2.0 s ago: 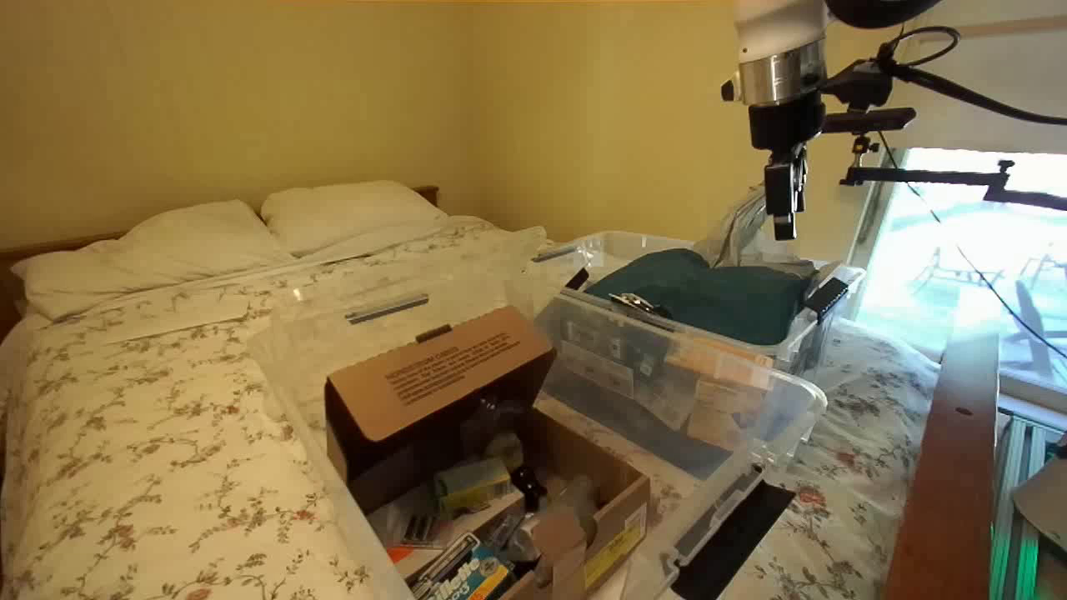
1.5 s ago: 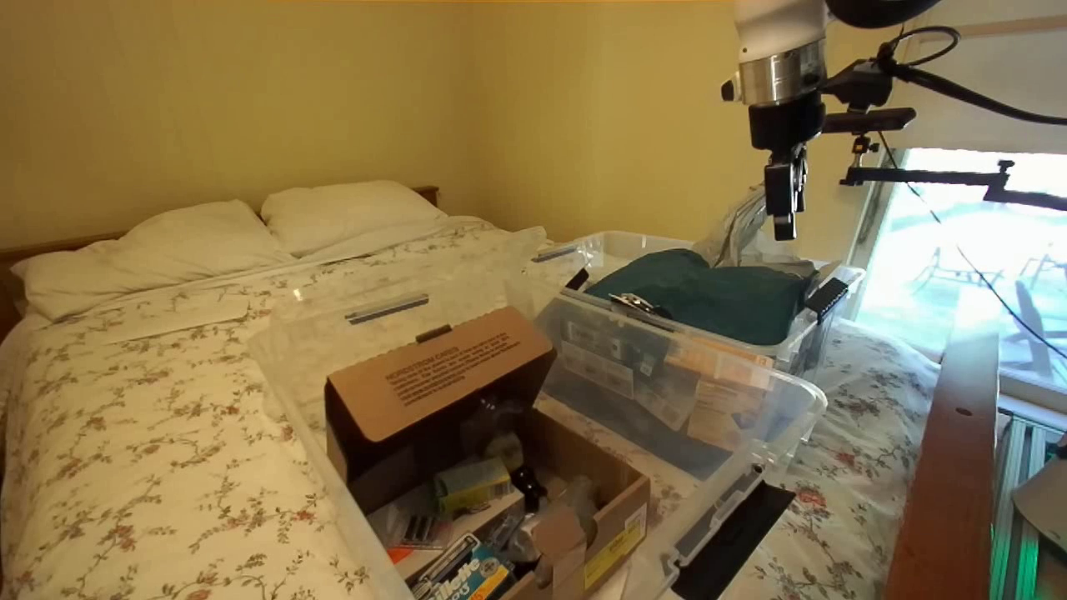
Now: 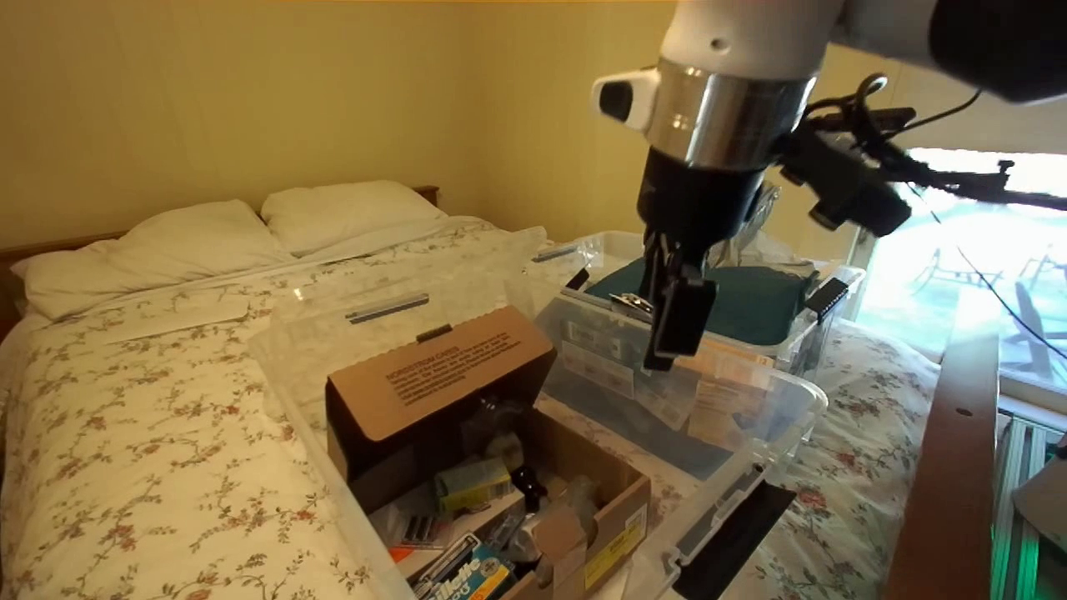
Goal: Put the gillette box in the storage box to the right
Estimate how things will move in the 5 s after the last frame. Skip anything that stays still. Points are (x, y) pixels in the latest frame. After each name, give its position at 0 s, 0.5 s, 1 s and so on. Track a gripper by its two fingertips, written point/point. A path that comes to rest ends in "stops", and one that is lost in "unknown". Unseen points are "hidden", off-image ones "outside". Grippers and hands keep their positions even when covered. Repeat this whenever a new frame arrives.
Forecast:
gripper: (645, 296)/(650, 360) (626, 309)/(629, 374) (609, 346)/(603, 418) (563, 400)/(536, 479) (533, 421)/(501, 499) (525, 450)/(491, 530) (505, 504)/(459, 591) (514, 495)/(461, 570) (555, 492)/(501, 548) (508, 561)/outside (489, 528)/(416, 571)

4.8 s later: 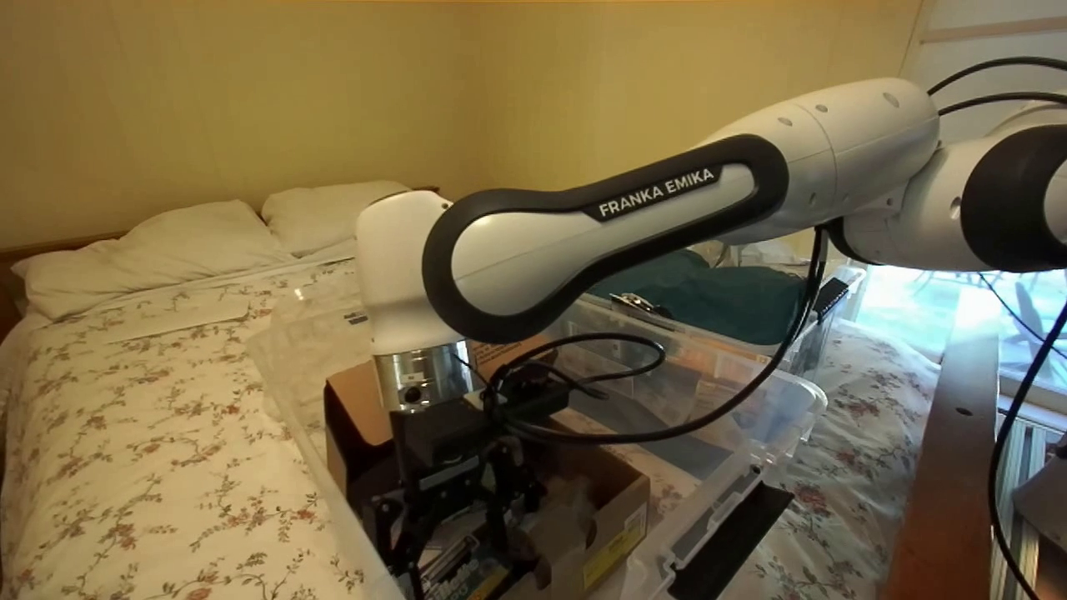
blue gillette box: (460, 578) (460, 578) (460, 578) (460, 578) (460, 578) (460, 578) (460, 578) (455, 583) (451, 575) (450, 552) (468, 485)
gripper: (499, 549)/outside (498, 495)/(432, 526) (552, 495)/(492, 528) (552, 501)/(491, 534) (556, 522)/(488, 542) (539, 553)/(468, 567) (527, 570)/(456, 587) (532, 596)/outside (517, 589)/outside (485, 532)/(482, 533) (479, 444)/(478, 444)

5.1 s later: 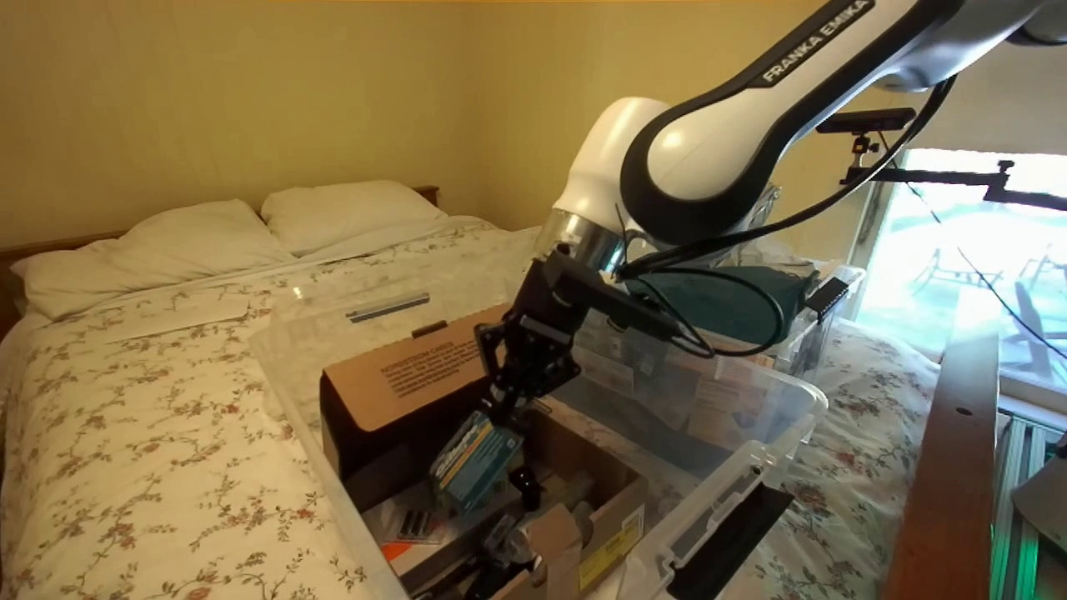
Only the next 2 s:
blue gillette box: (475, 462) (567, 398) (586, 332) (600, 267) (614, 202)
gripper: (494, 424)/(493, 423) (585, 356)/(584, 356) (649, 225)/(648, 225) (655, 131)/(654, 131) (624, 172)/(623, 172)

